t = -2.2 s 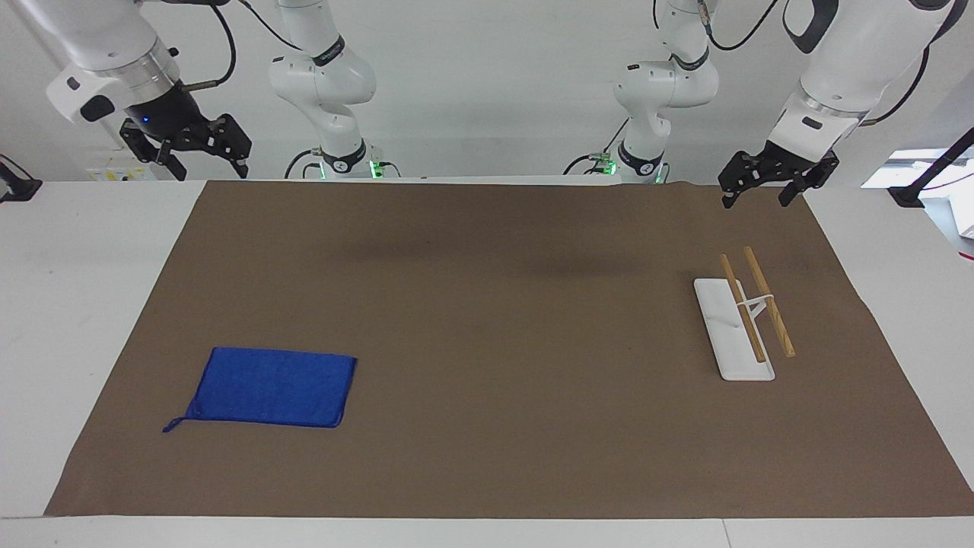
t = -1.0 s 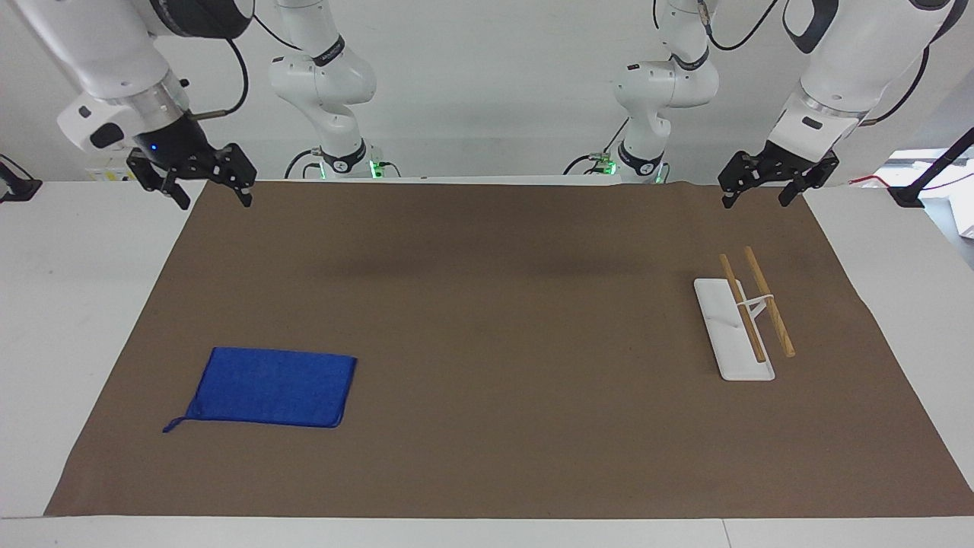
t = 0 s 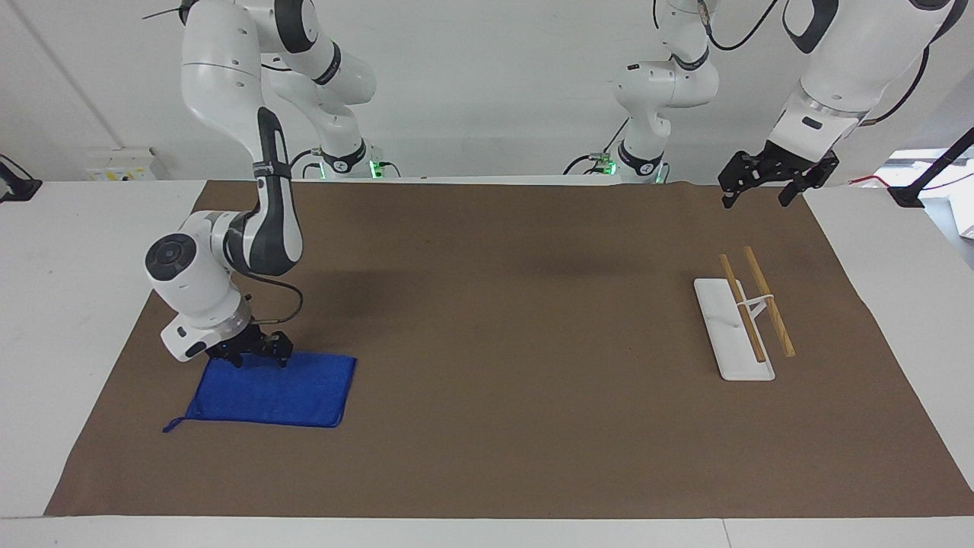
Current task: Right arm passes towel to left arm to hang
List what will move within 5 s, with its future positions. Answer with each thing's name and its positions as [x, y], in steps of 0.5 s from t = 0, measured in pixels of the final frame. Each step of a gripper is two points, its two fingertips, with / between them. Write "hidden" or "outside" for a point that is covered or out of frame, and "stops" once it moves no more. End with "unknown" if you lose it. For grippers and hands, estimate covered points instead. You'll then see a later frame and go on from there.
blue towel: [272, 387] [272, 387] [272, 387] [272, 385] [275, 379] [330, 344] [419, 283] [479, 250] [512, 247] [521, 248] [521, 248]
robot's left gripper: [730, 204]/[783, 201] [731, 204]/[784, 202] [731, 206]/[784, 203] [737, 209]/[786, 201] [749, 215]/[791, 200] [751, 229]/[785, 207] [668, 256]/[683, 225] [612, 262]/[619, 229] [561, 254]/[566, 222] [557, 253]/[563, 226] [560, 253]/[565, 231]
robot's right gripper: [240, 364]/[283, 364] [252, 369]/[289, 367] [257, 368]/[291, 366] [267, 369]/[278, 368] [274, 360]/[278, 360] [315, 311]/[319, 310] [426, 256]/[429, 256] [472, 227]/[474, 228] [508, 225]/[511, 226] [518, 226]/[520, 227] [517, 226]/[520, 227]

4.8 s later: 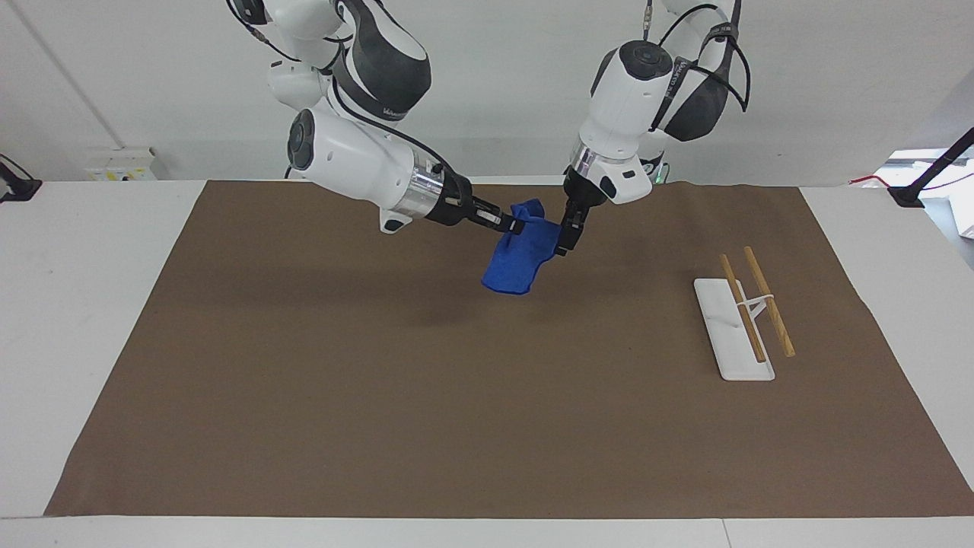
blue towel: [521, 248] [521, 248] [521, 248] [540, 280] [600, 297] [686, 293] [748, 301] [763, 301] [769, 303] [757, 311] [750, 315]
robot's left gripper: [560, 254]/[566, 228] [560, 250]/[563, 237] [562, 244]/[562, 243] [580, 252]/[580, 251] [638, 259]/[638, 258] [733, 253]/[733, 252] [824, 257]/[824, 256] [851, 268]/[852, 267] [863, 276]/[864, 274] [839, 286]/[847, 266] [819, 258]/[839, 230]
robot's right gripper: [518, 226]/[520, 227] [517, 226]/[520, 227] [517, 226]/[520, 228] [491, 233]/[516, 239] [371, 287]/[416, 287] [218, 230]/[274, 236] [172, 176]/[233, 180] [172, 166]/[234, 169] [178, 171]/[238, 173] stops

